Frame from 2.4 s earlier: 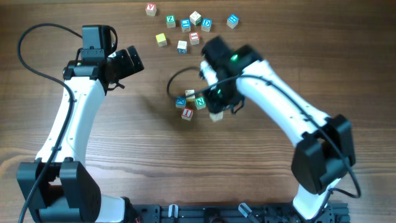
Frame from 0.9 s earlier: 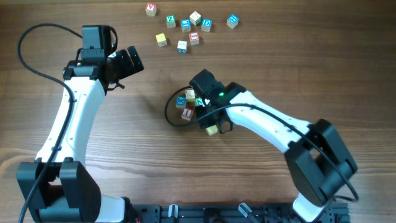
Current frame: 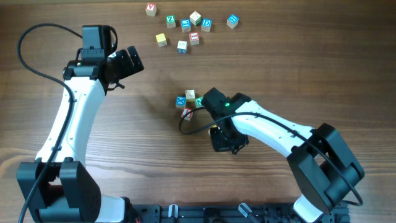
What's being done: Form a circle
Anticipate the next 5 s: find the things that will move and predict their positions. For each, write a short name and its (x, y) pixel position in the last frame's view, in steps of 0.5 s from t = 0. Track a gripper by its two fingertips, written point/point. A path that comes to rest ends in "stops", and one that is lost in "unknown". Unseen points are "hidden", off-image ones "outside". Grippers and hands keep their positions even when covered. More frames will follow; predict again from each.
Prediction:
yellow-topped wooden block: (213, 131) hidden hidden (202, 113) (202, 113) (202, 114) stops
robot's right gripper: (226, 149)/(226, 149) (216, 136)/(216, 136) (211, 125)/(211, 125) (209, 122)/(209, 122) (211, 124)/(211, 124) (215, 117)/(215, 117) (209, 109)/(209, 109) (208, 109)/(208, 109) (212, 114)/(213, 113) (202, 124)/(203, 124) (203, 121)/(203, 121)

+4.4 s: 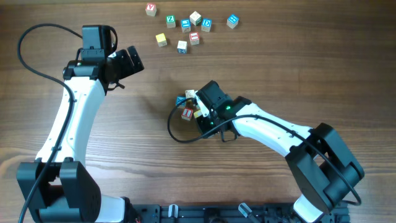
robot's right gripper: (204, 127)/(205, 126) (202, 122)/(203, 122) (206, 121)/(206, 121) (207, 118)/(207, 118) (206, 115)/(206, 115) (206, 119)/(206, 119) (204, 118)/(204, 117) (205, 119)/(205, 119) (234, 81)/(239, 80) (263, 65)/(290, 70) (269, 62)/(269, 63)

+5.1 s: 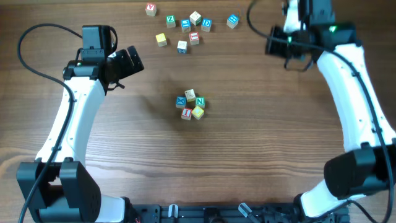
robot's right gripper: (265, 43)/(267, 43) (199, 62)/(216, 60) (188, 65)/(209, 60) (198, 71)/(199, 71) (191, 61)/(191, 61) (187, 79)/(187, 79) (190, 85)/(191, 85) (194, 87)/(194, 87) (194, 87)/(194, 87) (194, 85)/(195, 85) (228, 66)/(249, 69)

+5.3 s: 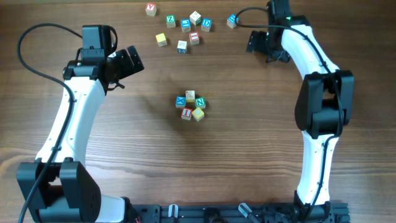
robot's left gripper: (109, 72)/(137, 60) (109, 72)/(137, 60) (109, 72)/(137, 60) (109, 72)/(137, 60) (109, 72)/(137, 60) (109, 72)/(137, 60) (109, 72)/(137, 61) (109, 73)/(137, 61) (118, 121)/(145, 110) (118, 150)/(145, 140) (115, 128)/(142, 118)
robot's right gripper: (252, 47)/(277, 54) (253, 27)/(278, 35) stops

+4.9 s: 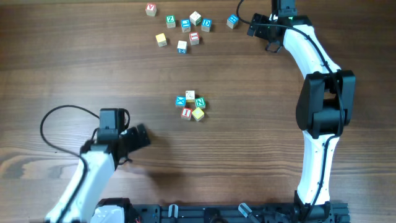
robot's left gripper: (118, 146)/(144, 135) (100, 110)/(130, 103) (90, 113)/(121, 109) (98, 116)/(128, 111) (104, 121)/(132, 115) stops
robot's right gripper: (253, 27)/(278, 35) (253, 27)/(278, 35) (253, 27)/(278, 35) (253, 27)/(278, 35) (253, 27)/(278, 35) (253, 27)/(278, 35) (253, 27)/(278, 35) (253, 27)/(278, 35) (253, 27)/(278, 35) (253, 27)/(278, 35) (242, 26)/(268, 32)

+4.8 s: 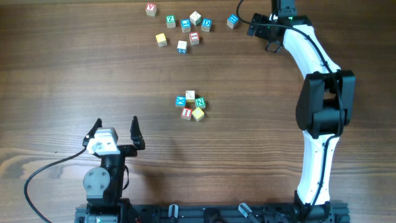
robot's right gripper: (252, 27)/(277, 35) outside outside (309, 9)/(351, 12) (317, 32)/(356, 32) (297, 88)/(329, 88) (301, 106)/(332, 104) (294, 108)/(323, 107) (287, 112)/(315, 114) stops

